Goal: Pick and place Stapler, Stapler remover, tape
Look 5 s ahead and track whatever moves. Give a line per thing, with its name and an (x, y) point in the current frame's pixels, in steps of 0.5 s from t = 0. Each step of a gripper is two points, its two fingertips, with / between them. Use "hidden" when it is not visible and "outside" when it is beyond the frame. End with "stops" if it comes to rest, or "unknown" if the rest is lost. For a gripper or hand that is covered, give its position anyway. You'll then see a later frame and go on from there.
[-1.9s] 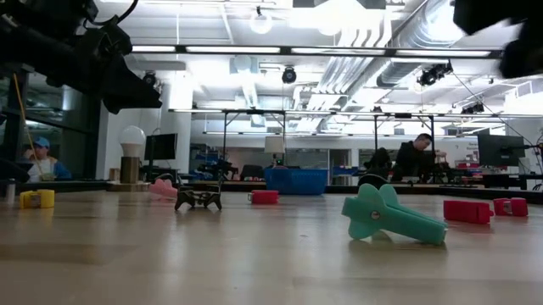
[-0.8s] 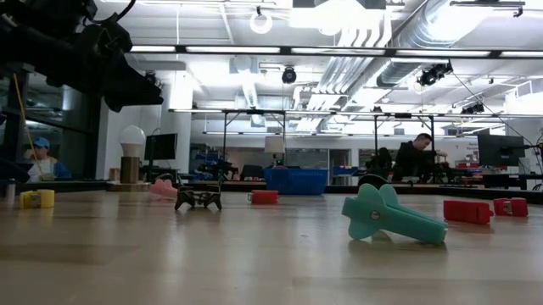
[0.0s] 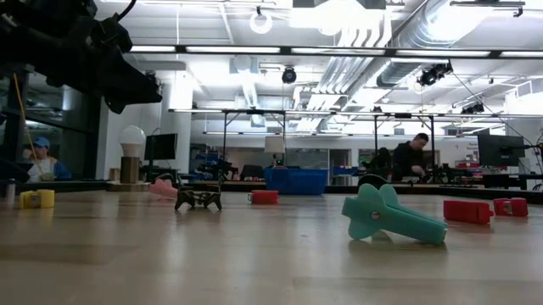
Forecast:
teal flower-shaped stapler: (392, 216) (392, 216) (392, 216) (392, 216) (392, 216) (392, 216) (392, 216) (389, 215) (380, 211) (465, 171) hidden
robot's right gripper: outside outside (465, 145)/(449, 149) (482, 211)/(457, 206) (491, 199)/(463, 197) (491, 257)/(457, 250) (440, 263)/(421, 246) (390, 247)/(387, 232) (388, 243)/(384, 235) (485, 190)/(474, 191) outside

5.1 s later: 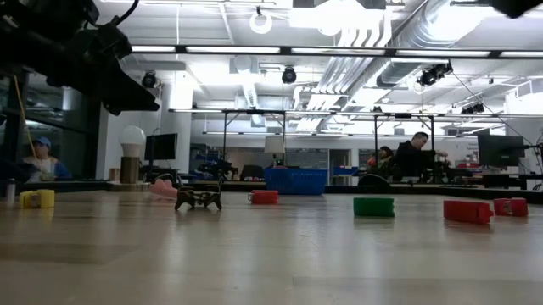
robot's left gripper: (158, 106)/(154, 99) (158, 107)/(154, 99) (158, 107)/(154, 99) (158, 107)/(154, 100) (158, 107)/(154, 100) (156, 110)/(152, 104) (158, 139)/(155, 137) (158, 170)/(152, 172) (160, 171)/(149, 175) (163, 184)/(152, 190) (168, 189)/(157, 195)
robot's right gripper: outside outside outside outside outside outside (524, 109)/(512, 110) (464, 122)/(455, 118) (437, 130)/(427, 125) (424, 131)/(415, 128) (424, 131)/(414, 128)

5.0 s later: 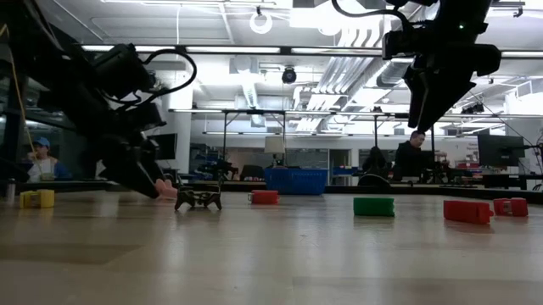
pink flower-shaped stapler: (165, 190) (165, 190) (167, 190) (182, 182) (204, 160) (215, 146) (218, 140) (220, 134) stops
robot's left gripper: (168, 189)/(157, 195) (169, 193)/(158, 198) (165, 195)/(159, 198) (172, 189)/(170, 190) (203, 160)/(201, 161) (214, 148)/(212, 149) (215, 147)/(213, 147) (220, 140)/(218, 140) stops
robot's right gripper: (424, 131)/(414, 128) (425, 131)/(415, 128) (426, 131)/(416, 129) (383, 123)/(374, 121) (292, 131)/(292, 122) (242, 141)/(247, 130) (231, 139)/(238, 132) (229, 135)/(234, 130) (231, 138)/(234, 134) stops

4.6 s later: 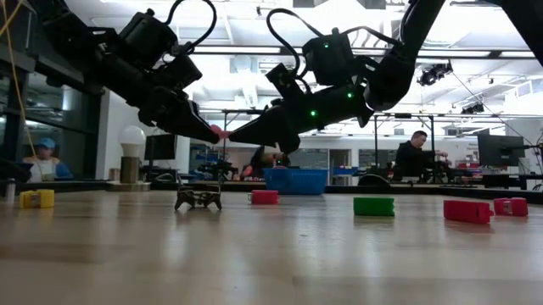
pink flower-shaped stapler: (221, 134) (221, 134) (221, 135) (222, 139) (226, 149) (257, 162) (355, 137) (446, 94) hidden hidden hidden
robot's left gripper: (220, 140)/(218, 140) (219, 140)/(218, 140) (219, 141)/(216, 141) (217, 144)/(214, 144) (209, 154)/(206, 155) (206, 157)/(204, 159) stops
robot's right gripper: (231, 137)/(233, 134) (231, 136)/(232, 134) (232, 140)/(234, 138) (234, 144)/(235, 142) (240, 154)/(241, 152) (257, 165)/(258, 162) (358, 134)/(355, 135) outside outside outside outside

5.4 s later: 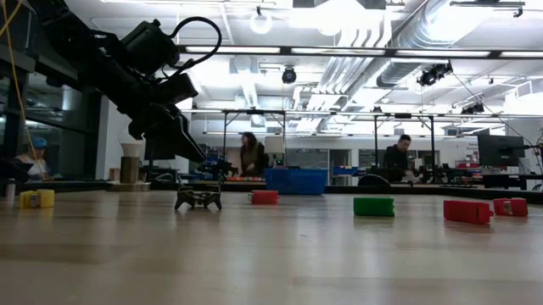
robot's left gripper: (204, 159)/(202, 161) (190, 171)/(188, 174) (186, 174)/(181, 173) (192, 170)/(182, 170) (197, 188)/(178, 193) (210, 176)/(184, 186) (206, 197)/(170, 209) (216, 190)/(179, 204) (214, 193)/(173, 209) (223, 196)/(185, 210) (213, 198)/(195, 203)
robot's right gripper: outside outside (441, 118)/(437, 116) (423, 120)/(417, 115) (434, 124)/(424, 120) (439, 125)/(427, 122) (447, 127)/(433, 124) stops

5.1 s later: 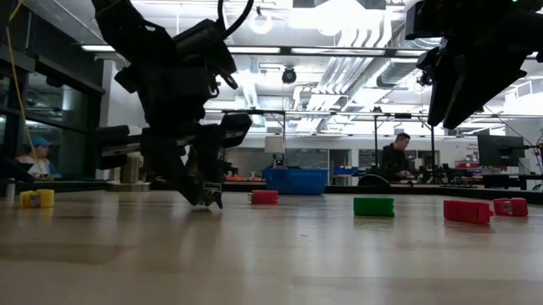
black staple remover: (206, 194) (241, 171) (299, 112) (306, 85) (302, 83) stops
robot's left gripper: (213, 198)/(196, 202) (254, 175)/(244, 180) (296, 117)/(296, 123) (303, 90)/(304, 96) (301, 83)/(303, 89) (299, 84)/(301, 90) (297, 85)/(299, 92) (299, 84)/(302, 90) (299, 83)/(302, 90) (299, 85)/(302, 91) (298, 88)/(300, 96)
robot's right gripper: (449, 127)/(434, 125) (432, 122)/(420, 119) (359, 90)/(359, 85) (324, 79)/(325, 76) (310, 84)/(309, 78) (303, 87)/(303, 79) (303, 85)/(304, 79) (299, 79)/(300, 73) (303, 84)/(303, 77) stops

